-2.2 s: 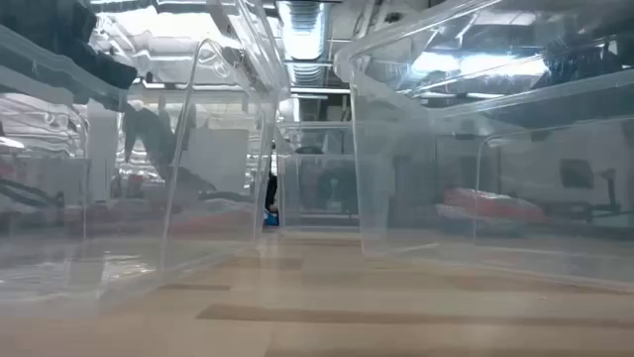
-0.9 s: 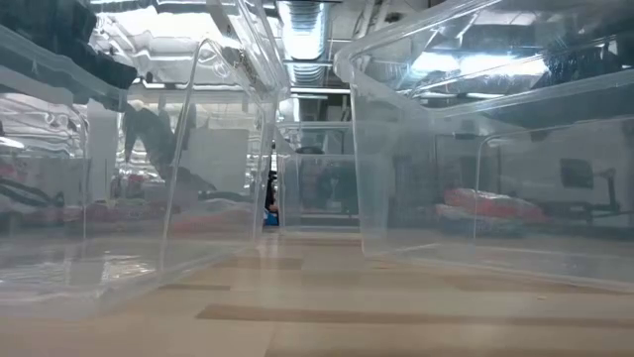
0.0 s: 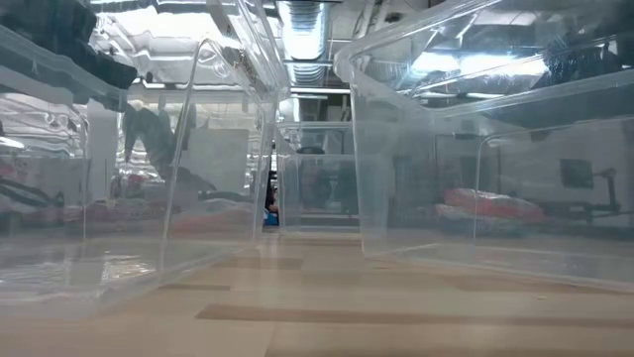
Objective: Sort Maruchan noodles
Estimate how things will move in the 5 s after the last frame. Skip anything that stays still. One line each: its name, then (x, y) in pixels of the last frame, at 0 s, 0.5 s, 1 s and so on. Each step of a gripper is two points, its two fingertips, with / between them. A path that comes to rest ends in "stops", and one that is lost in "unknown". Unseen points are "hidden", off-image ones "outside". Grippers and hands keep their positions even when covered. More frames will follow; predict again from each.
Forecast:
orange Maruchan noodle packet: (493, 204) (493, 204) (493, 204) (493, 204) (493, 204) (493, 204) (493, 204) (493, 204) (493, 204) (492, 207) (477, 165)
robot's right gripper: (482, 114)/(482, 115) (482, 114)/(482, 115) (482, 113)/(482, 115) (482, 114)/(482, 115) (482, 114)/(482, 115) (481, 102)/(480, 104) (467, 61)/(470, 67) (473, 155)/(497, 157) (463, 195)/(488, 193) (478, 203)/(483, 202) (455, 143)/(456, 143)

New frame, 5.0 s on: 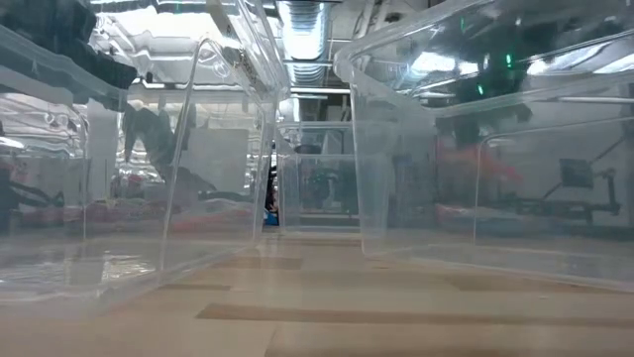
orange Maruchan noodle packet: (477, 165) (381, 89) (332, 216) stops
dark red Maruchan noodle packet: (464, 215) (464, 215) (464, 215) (464, 215) (464, 215) (464, 215) (463, 201) (448, 145) (413, 57) (403, 11) (433, 4)
robot's right gripper: (455, 143)/(456, 143) (364, 70)/(364, 70) (339, 70)/(348, 78) (441, 97)/(462, 99) (462, 176)/(488, 177) (460, 214)/(485, 214) (476, 211)/(476, 211) (460, 131)/(460, 131) (406, 42)/(406, 42) outside outside

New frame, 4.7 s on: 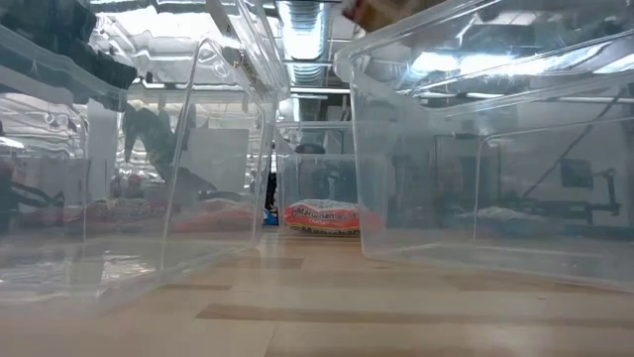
dark red Maruchan noodle packet: (406, 4) (451, 4) (521, 153) (554, 212) stops
blue Maruchan noodle packet: (493, 223) (493, 223) hidden hidden hidden hidden hidden hidden (480, 188) (417, 100) (338, 63)
robot's right gripper: outside outside outside (419, 34)/(427, 53) (477, 169)/(496, 169) (473, 197)/(493, 200) (473, 212)/(493, 213) (484, 217)/(485, 217) (472, 176)/(472, 176) (422, 78)/(422, 78) outside

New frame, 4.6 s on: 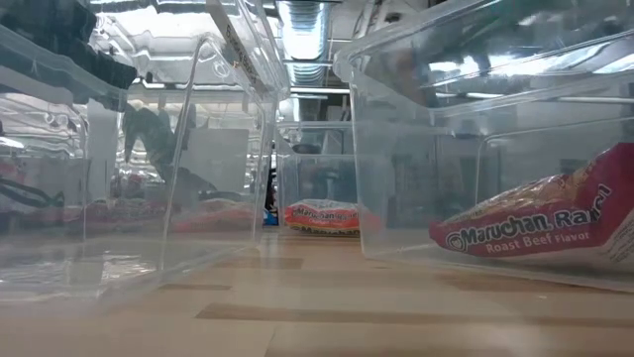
blue Maruchan noodle packet: (401, 77) (322, 59) (242, 41) (178, 26) (174, 27) (162, 63) (130, 145) (99, 228) stops
robot's right gripper: (409, 60)/(409, 61) outside outside outside outside outside outside outside outside (342, 40)/(343, 42) (405, 17)/(405, 20)

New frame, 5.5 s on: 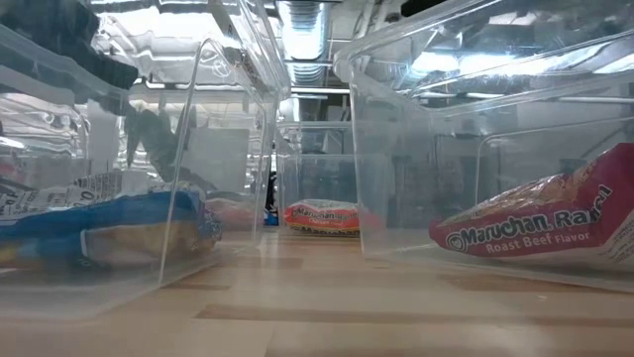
dark red Maruchan noodle packet: hidden hidden hidden hidden hidden hidden hidden (129, 157) (193, 89) (280, 20) (396, 3)
robot's left gripper: (145, 77)/(145, 77) (166, 79)/(166, 76) (135, 141)/(145, 136) (103, 185)/(116, 187) (109, 201)/(122, 203) (105, 213)/(107, 213) (126, 168)/(126, 168) (153, 137)/(153, 137) (213, 64)/(213, 64) (282, 1)/(282, 1) outside
robot's right gripper: (402, 9)/(403, 11) (401, 9)/(402, 12) (392, 26)/(393, 28) stops

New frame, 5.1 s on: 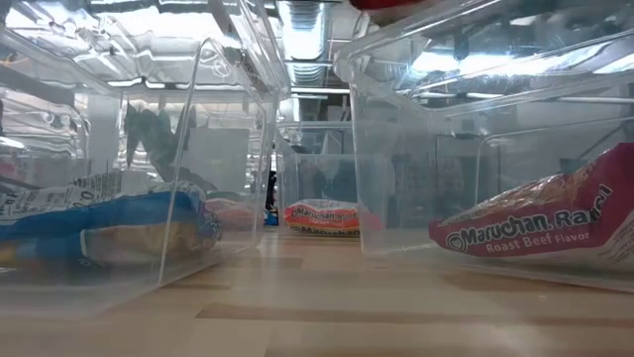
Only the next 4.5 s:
dark red Maruchan noodle packet: (557, 212) (567, 223) (573, 229) stops
dark red Maruchan noodle packet: (421, 2) (451, 119) (470, 188) stops
orange Maruchan noodle packet: (212, 219) (212, 219) (212, 219) (212, 219) (212, 219) (212, 219) (214, 219) (218, 215) (213, 194) (218, 121)
robot's left gripper: outside outside outside (200, 72)/(204, 64) (183, 164)/(192, 161) (194, 186)/(203, 186) (200, 205)/(210, 205) (199, 214)/(200, 214) (206, 160)/(206, 160) (214, 101)/(214, 101)

